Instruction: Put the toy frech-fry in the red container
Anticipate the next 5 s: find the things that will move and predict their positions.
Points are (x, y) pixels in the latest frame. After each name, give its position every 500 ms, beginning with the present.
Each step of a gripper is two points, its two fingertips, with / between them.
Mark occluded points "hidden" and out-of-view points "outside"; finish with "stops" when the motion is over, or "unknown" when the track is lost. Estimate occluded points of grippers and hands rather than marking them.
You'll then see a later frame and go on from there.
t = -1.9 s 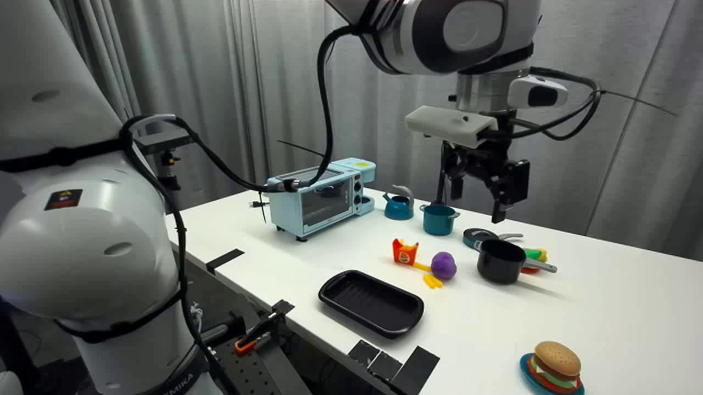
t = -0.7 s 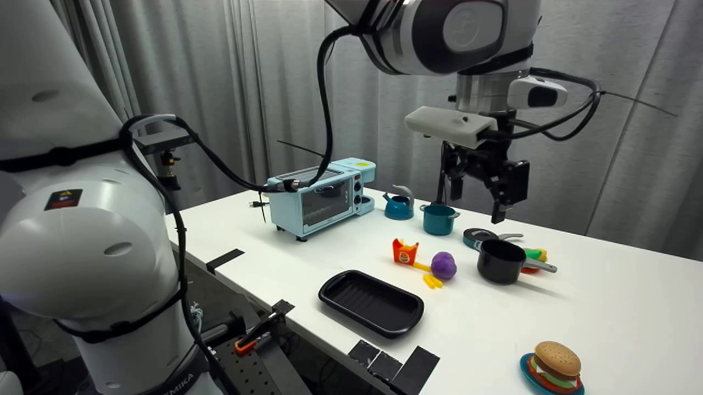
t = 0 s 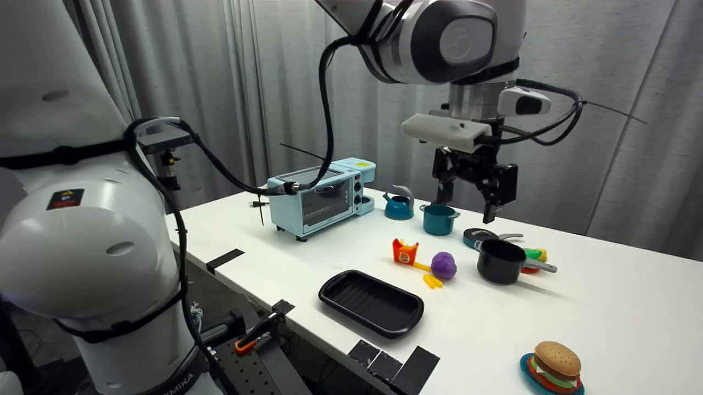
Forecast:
gripper: (488, 221)/(449, 203) (472, 224)/(437, 207) (452, 242)/(418, 226) (453, 244)/(419, 229) (447, 247)/(412, 233) (444, 253)/(410, 242) (458, 264)/(423, 255) (443, 278)/(410, 269) (433, 276)/(401, 272) (441, 270)/(409, 270) (441, 271)/(411, 272)

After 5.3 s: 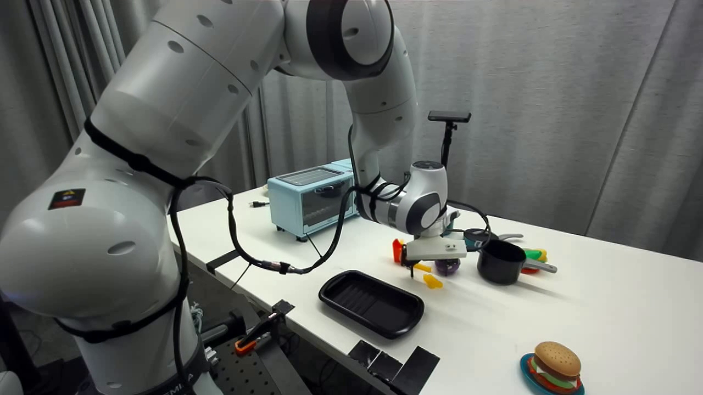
yellow toy french fry: (429, 282) (429, 282) (431, 282) (430, 276) (417, 258) (404, 239) (397, 232) (396, 236) (409, 234) (414, 235) (402, 238)
yellow toy french fry: (436, 281) (436, 281) (438, 282) (434, 276) (421, 257) (408, 238) (402, 231) (400, 234) (414, 233) (419, 234) (407, 238)
gripper: (443, 273)/(413, 274) (444, 277)/(416, 277) (439, 278)/(429, 278) (442, 277)/(432, 277) (429, 252)/(419, 251) (411, 238)/(401, 235) (404, 231)/(395, 228) (399, 235)/(390, 232) (419, 231)/(410, 229) (427, 231)/(418, 229) (403, 238)/(395, 235)

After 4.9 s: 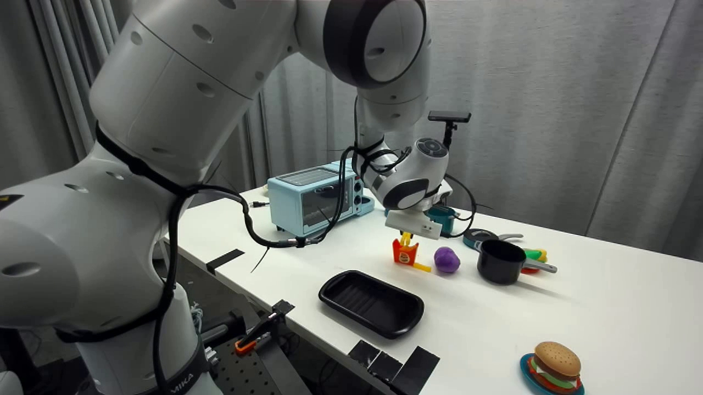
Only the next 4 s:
yellow toy french fry: (408, 238) (405, 239) (403, 239) (407, 242) (416, 247) stops
gripper: (411, 236)/(402, 234) (398, 235)/(389, 233) (402, 234)/(393, 231) (406, 236)/(396, 233) (411, 238)/(386, 231) stops

